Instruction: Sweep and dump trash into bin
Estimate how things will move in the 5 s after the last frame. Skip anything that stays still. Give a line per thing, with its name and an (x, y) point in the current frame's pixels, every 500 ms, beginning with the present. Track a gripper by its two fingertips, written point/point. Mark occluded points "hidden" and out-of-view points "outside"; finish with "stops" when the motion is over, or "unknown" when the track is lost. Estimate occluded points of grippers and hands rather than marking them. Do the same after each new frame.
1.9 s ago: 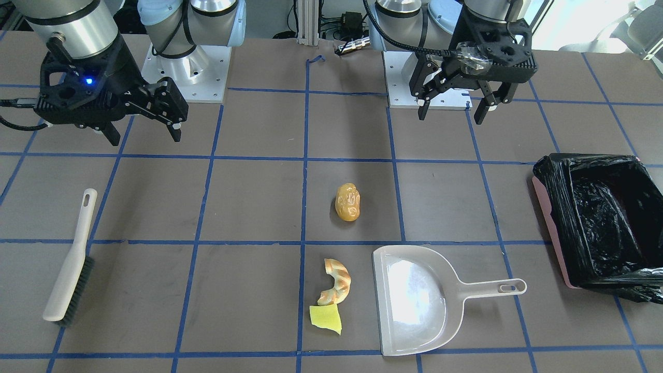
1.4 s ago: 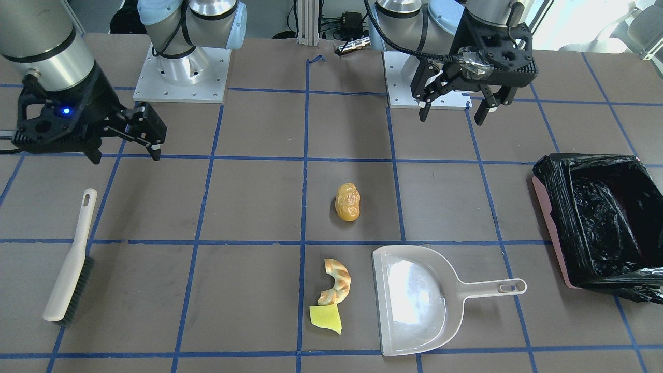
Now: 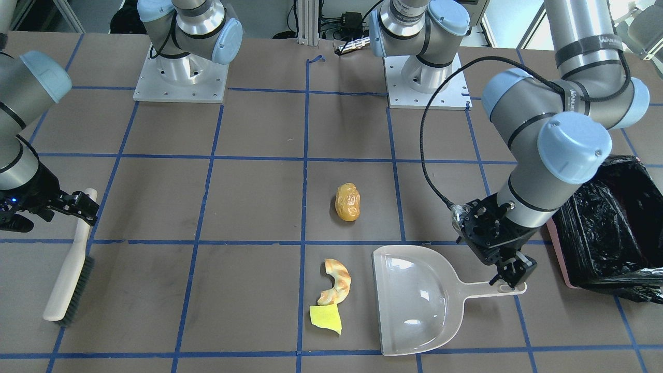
white hand brush: (70, 262) (70, 262) (70, 262) (66, 260) (72, 259) (142, 263) (208, 271) (252, 281) (279, 282) (306, 283) (332, 277)
curved croissant: (336, 282) (336, 282) (336, 282) (336, 282) (336, 282) (336, 282) (336, 282) (336, 282) (336, 282) (336, 282) (349, 278)
yellow sponge piece: (326, 318) (326, 318) (326, 318) (326, 318) (326, 318) (326, 318) (326, 318) (327, 318) (330, 319) (332, 319) (351, 318)
robot's left gripper: (489, 279)/(458, 242) (505, 318)/(491, 275) (493, 321)/(483, 279) (490, 317)/(478, 278) (483, 307)/(476, 280) (481, 301)/(478, 287) stops
robot's right gripper: (95, 223)/(54, 219) (106, 221)/(69, 217) (104, 220)/(79, 217) (96, 220)/(84, 219) (90, 210)/(78, 210) (147, 207)/(135, 207) (222, 220)/(210, 220) (268, 231)/(257, 232) (296, 236)/(285, 236) (314, 235)/(303, 235) (348, 231)/(337, 231)

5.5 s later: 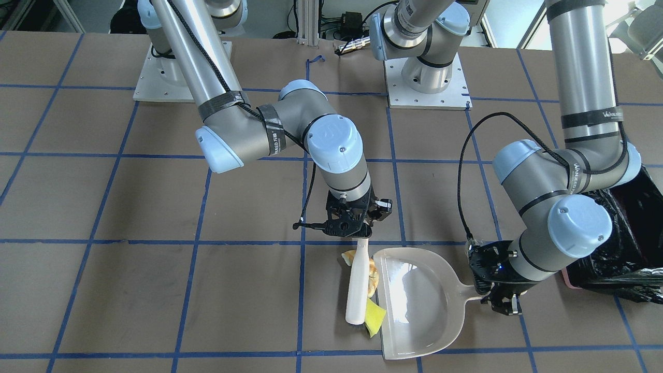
white hand brush: (359, 269) (352, 265) (344, 261) (336, 257) (331, 236) (325, 214) (327, 197) (355, 196) (383, 195) (371, 208) (330, 222)
grey plastic dustpan: (431, 300) (437, 290) (443, 280) (448, 270) (438, 244) (427, 218) (418, 197) (418, 197) (418, 198) (434, 202) (470, 199)
orange-brown potato: hidden hidden hidden (348, 202) (348, 202) (348, 202) (355, 203) (387, 205) (420, 207) (436, 210) (475, 207)
curved croissant: (364, 273) (379, 261) (395, 249) (411, 237) (403, 214) (395, 190) (388, 172) (388, 173) (388, 174) (402, 177) (435, 175)
yellow sponge piece: (373, 317) (397, 297) (421, 276) (446, 256) (436, 232) (425, 208) (417, 189) (419, 188) (422, 188) (436, 191) (472, 188)
robot's left gripper: (482, 301)/(478, 287) (482, 301)/(478, 287) (483, 300)/(479, 286) (497, 272)/(493, 259) (473, 216)/(470, 203) (461, 193)/(458, 182) (461, 198)/(458, 187) (461, 198)/(458, 188) (461, 199)/(458, 188) (468, 201)/(465, 190) (511, 198)/(506, 187)
robot's right gripper: (371, 222)/(360, 221) (399, 221)/(388, 220) (403, 221)/(391, 220) (354, 203)/(342, 202) (306, 152)/(294, 151) (310, 151)/(300, 150) (335, 157)/(325, 157) (361, 160)/(351, 160) (394, 153)/(384, 153) (392, 160)/(382, 160) (355, 174)/(344, 174)

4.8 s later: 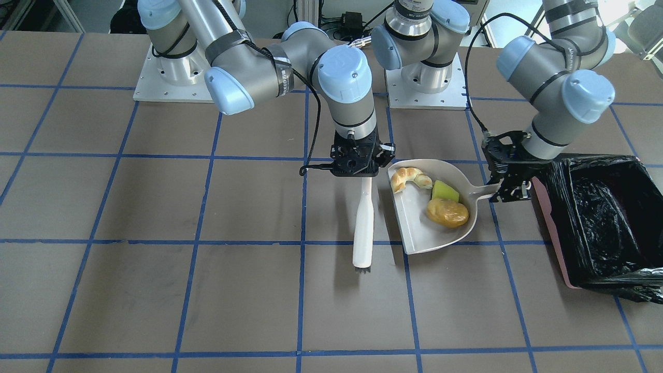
white hand brush: (364, 217) (265, 234) (167, 251) (110, 261) (93, 265) (75, 268) (68, 269) (71, 266) (74, 264) (77, 262) (79, 260)
grey plastic dustpan: (444, 204) (519, 190) (593, 176) hidden hidden hidden hidden (612, 278) (516, 297) (467, 304) (444, 305)
orange-brown potato: (448, 212) (527, 197) (607, 182) (637, 190) (620, 219) (604, 247) (596, 262) hidden (593, 263) stops
curved croissant: (410, 179) (482, 166) (554, 153) (588, 154) (587, 169) (587, 184) (586, 192) (586, 192) hidden hidden hidden
yellow sponge piece: (445, 194) (522, 178) (599, 163) (630, 173) (618, 206) (607, 239) (601, 256) hidden (601, 256) stops
robot's left gripper: (490, 201)/(486, 190) (563, 188)/(556, 176) (658, 164)/(648, 153) outside outside outside outside outside (576, 282)/(566, 268) (513, 307)/(507, 292) (494, 310)/(491, 295)
robot's right gripper: (373, 171)/(362, 171) (299, 178)/(287, 178) (182, 199)/(168, 199) (109, 218)/(96, 217) (86, 230)/(74, 229) (86, 227)/(74, 227) (89, 224)/(78, 223) (93, 222)/(81, 221) (95, 221)/(83, 220) stops

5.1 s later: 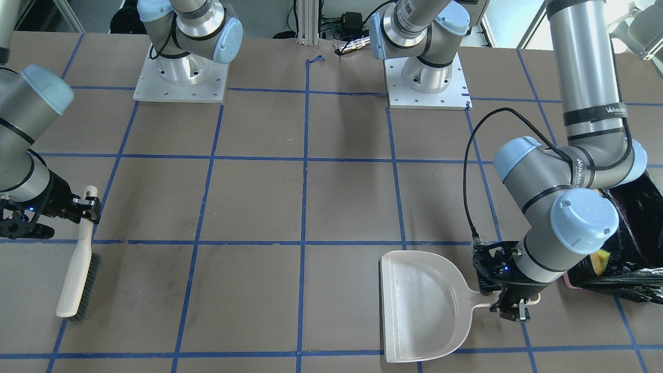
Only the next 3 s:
robot's left gripper: (492, 310)/(488, 295) (481, 306)/(478, 292) (479, 306)/(474, 285) (472, 287)/(459, 251) (477, 184)/(445, 150) (482, 129)/(436, 113) (477, 125)/(429, 126)
robot's right gripper: (98, 221)/(82, 220) (96, 222)/(71, 221) (86, 213)/(42, 212) (121, 187)/(70, 187) (163, 135)/(108, 137) (170, 123)/(114, 125) (181, 136)/(123, 136)

